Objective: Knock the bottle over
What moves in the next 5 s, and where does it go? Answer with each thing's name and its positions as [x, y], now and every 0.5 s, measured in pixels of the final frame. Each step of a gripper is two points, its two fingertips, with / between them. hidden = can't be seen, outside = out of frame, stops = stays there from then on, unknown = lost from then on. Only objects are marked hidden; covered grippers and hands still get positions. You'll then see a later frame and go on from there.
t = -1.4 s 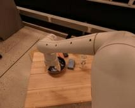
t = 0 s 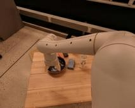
robot's right gripper: [47, 71]/[60, 70] [48, 71]/[61, 69] [53, 70]/[66, 68] [58, 66]/[71, 63] [71, 63]/[83, 62] [71, 64]/[83, 62] [72, 65]/[83, 63] [73, 64]/[85, 61] [73, 64]/[85, 62] [76, 66]/[88, 66] [76, 65]/[87, 64]

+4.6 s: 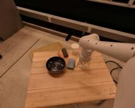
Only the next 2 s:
clear plastic bottle: [84, 60] [84, 60] [83, 59] [82, 57] [78, 57]
robot's right gripper: [76, 67]/[88, 66] [76, 64]/[86, 63] [75, 59]/[85, 58] [75, 55]/[85, 53] [75, 55]/[84, 53]

